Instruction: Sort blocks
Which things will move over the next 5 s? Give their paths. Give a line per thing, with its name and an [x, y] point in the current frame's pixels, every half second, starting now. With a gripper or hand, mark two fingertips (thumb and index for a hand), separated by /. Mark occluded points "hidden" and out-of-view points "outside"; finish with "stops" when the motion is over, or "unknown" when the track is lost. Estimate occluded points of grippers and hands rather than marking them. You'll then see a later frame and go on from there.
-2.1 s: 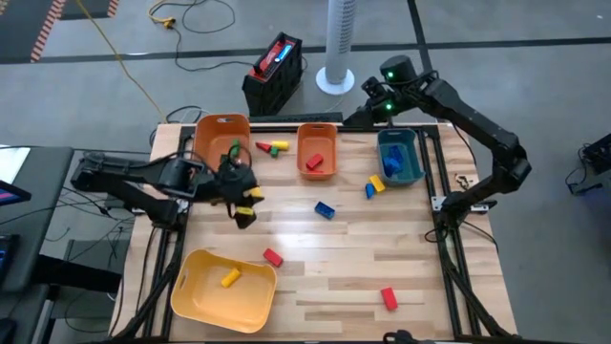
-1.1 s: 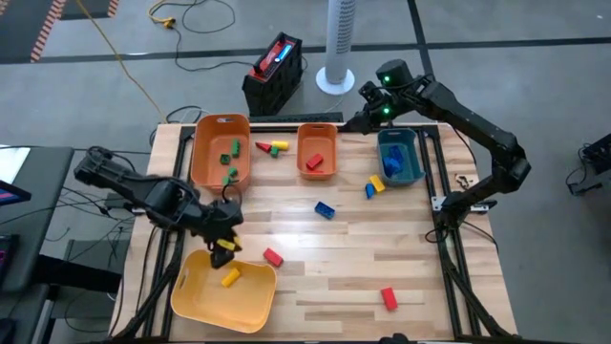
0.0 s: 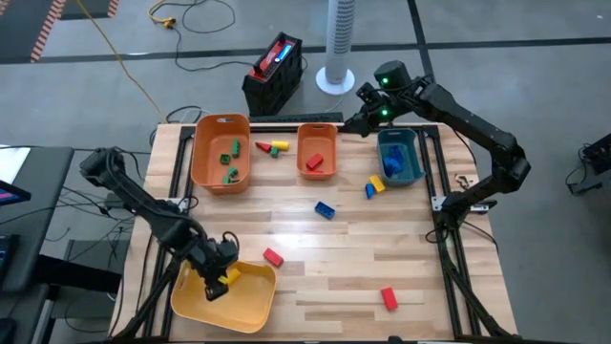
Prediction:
yellow cylinder: [230, 277] hidden hidden [222, 265] stops
robot's left gripper: [225, 279]/[227, 286] [220, 275]/[224, 284] [226, 279]/[229, 288] [242, 234]/[246, 243] [247, 222]/[251, 230] [244, 218]/[246, 228] [235, 212]/[238, 222] stops
robot's right gripper: [338, 131]/[345, 125] [338, 131]/[345, 125] [338, 130]/[345, 125] [323, 174]/[324, 160] [294, 226]/[296, 209] [281, 262]/[287, 244] [280, 263]/[285, 246] [273, 267]/[277, 249] [273, 265]/[277, 247] [273, 263]/[277, 246] [274, 259]/[276, 251]

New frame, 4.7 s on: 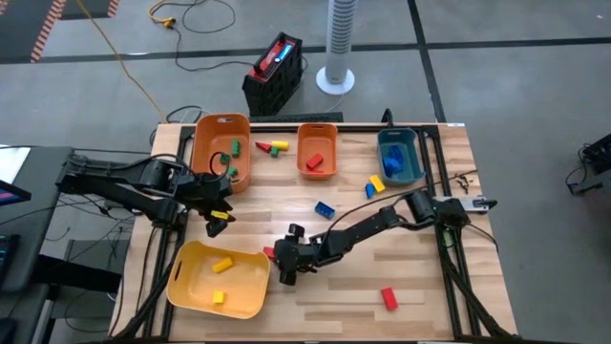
red rectangular block: [273, 253] [281, 244] [302, 187] [320, 142] hidden hidden [327, 160] stops
robot's left gripper: [233, 210]/[236, 219] [233, 209]/[236, 219] [244, 196]/[248, 204] [243, 188]/[249, 196] [243, 187]/[248, 195] [243, 189]/[248, 197] [243, 190]/[248, 198] [243, 195]/[247, 203] [241, 199]/[245, 207] stops
robot's right gripper: [273, 260]/[276, 247] [281, 248]/[283, 241] [311, 174]/[315, 168] [318, 157]/[322, 152] [314, 161]/[320, 153] [320, 160]/[326, 149] [311, 207]/[316, 195] [318, 213]/[325, 201] [319, 220]/[326, 207] [326, 218]/[329, 212] [357, 183]/[362, 178]

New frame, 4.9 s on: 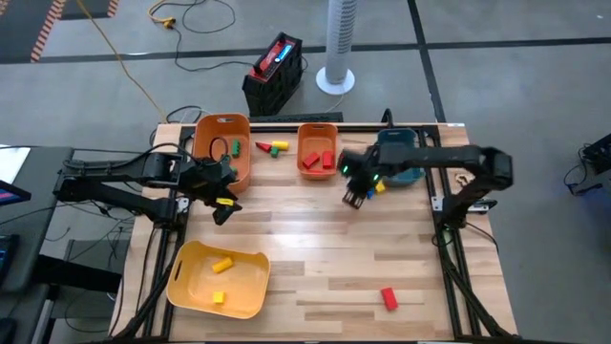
robot's right gripper: [354, 192]/[358, 186] [382, 153]/[388, 149] [393, 154]/[399, 151] [392, 157]/[403, 152] [378, 163]/[388, 158] [367, 183]/[378, 178] [372, 205]/[383, 200] [385, 263]/[395, 260] [386, 288]/[397, 284] [385, 304]/[399, 299] [380, 301]/[394, 297]

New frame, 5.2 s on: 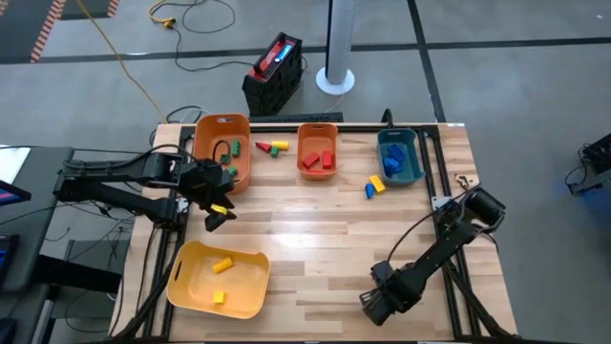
red rectangular block: hidden hidden [345, 177] [329, 152] [321, 151] stops
human hand: outside outside outside outside [326, 342]/[319, 333] outside outside outside [258, 341]/[250, 323] [261, 342]/[254, 327] [267, 342]/[261, 332]
robot's left gripper: [234, 208]/[236, 217] [235, 207]/[236, 216] [235, 199]/[239, 208] [237, 191]/[243, 198] [239, 186]/[245, 193] [252, 174]/[258, 179] [276, 147]/[282, 153] [278, 135]/[282, 143] [279, 132]/[283, 148] [282, 134]/[284, 150] [283, 143]/[282, 158]
robot's right gripper: [382, 297]/[394, 293] [370, 274]/[376, 270] [347, 192]/[351, 187] [331, 149]/[335, 144] [321, 154]/[325, 148] [321, 151]/[327, 141] [325, 133]/[331, 123] [333, 154]/[339, 145] [332, 144]/[338, 136] [333, 151]/[338, 143] [333, 151]/[338, 143]

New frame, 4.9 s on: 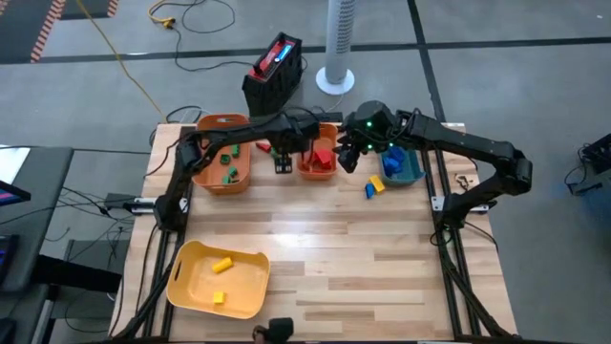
yellow cylinder: hidden hidden [280, 145] [280, 145] [277, 148] [275, 149] [273, 151] [269, 153] [267, 155] [267, 156] [272, 155]
small green block: [274, 152] [274, 152] [274, 152] [274, 152] [272, 153] [271, 155] [269, 158] [266, 161] stops
human hand: [266, 342]/[260, 333] [272, 342]/[264, 325] [273, 339]/[269, 319] [273, 338]/[268, 317] [270, 340]/[263, 320] [271, 340]/[265, 321] [272, 341]/[265, 323] [270, 342]/[263, 326] [269, 342]/[261, 330] [268, 342]/[260, 335] outside
robot's left gripper: [281, 141]/[281, 157] [284, 142]/[283, 156] [287, 143]/[286, 157] [288, 141]/[288, 153] [281, 143]/[282, 156] [282, 148]/[280, 160] [277, 150]/[275, 162] [279, 153]/[276, 164] [273, 154]/[270, 166] [272, 158]/[270, 164] [279, 153]/[277, 159]

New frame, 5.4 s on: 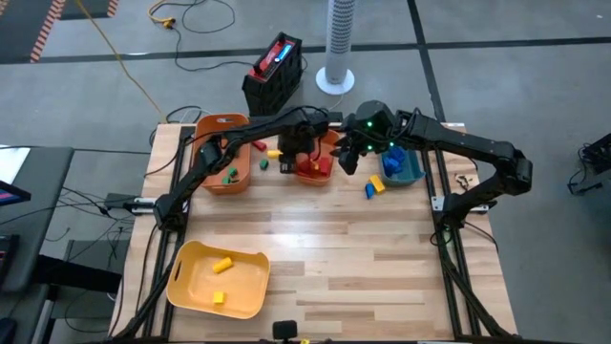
yellow cylinder: [276, 154] [284, 160] hidden hidden hidden hidden [229, 272] stops
robot's left gripper: [281, 153]/[281, 160] [284, 167]/[286, 174] [242, 243]/[244, 249] [223, 266]/[227, 272] [225, 266]/[231, 276] [248, 217]/[253, 226] [265, 170]/[271, 178] [264, 159]/[268, 167] [263, 158]/[271, 170] stops
robot's right gripper: [331, 154]/[335, 146] [342, 146]/[348, 139] [355, 130]/[361, 123] [349, 130]/[355, 123] [348, 132]/[355, 125] [346, 137]/[352, 129] [339, 155]/[344, 147] [338, 159]/[343, 151] [337, 159]/[342, 151] stops

